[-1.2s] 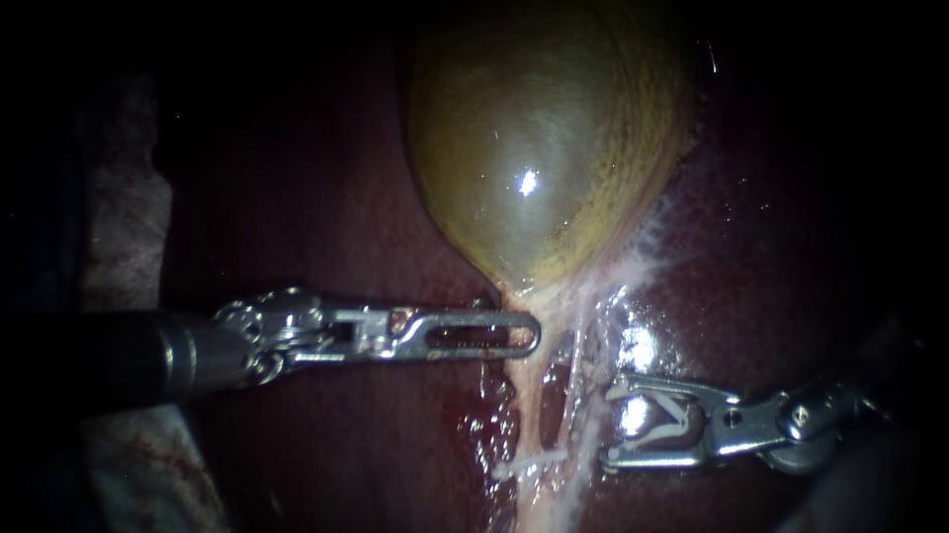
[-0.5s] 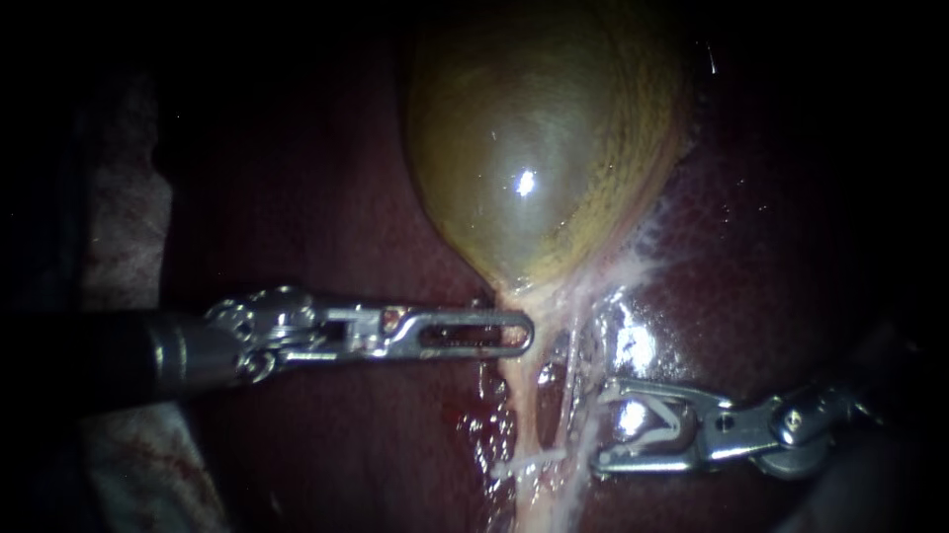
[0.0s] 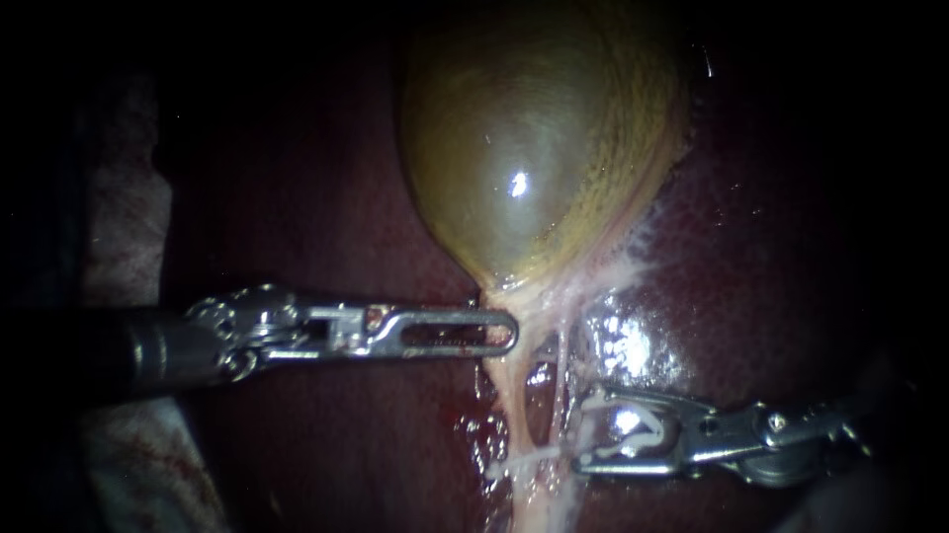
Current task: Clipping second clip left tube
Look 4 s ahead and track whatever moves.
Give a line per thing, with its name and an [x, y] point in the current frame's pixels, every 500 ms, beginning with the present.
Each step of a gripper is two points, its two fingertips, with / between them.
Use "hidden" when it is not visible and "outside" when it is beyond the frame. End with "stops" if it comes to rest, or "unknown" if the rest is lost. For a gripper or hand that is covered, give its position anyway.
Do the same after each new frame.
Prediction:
white polymer clip: [620, 431] [593, 431] [572, 431] [554, 431] [538, 435] [524, 442] [514, 444] stops
right gripper: [586, 394]/[574, 465] [565, 399]/[542, 462] [544, 402]/[523, 460] [524, 405]/[507, 457] [510, 412]/[491, 458] [493, 421]/[480, 463] [477, 427]/[469, 458] [477, 425]/[473, 443] [477, 426]/[473, 443]

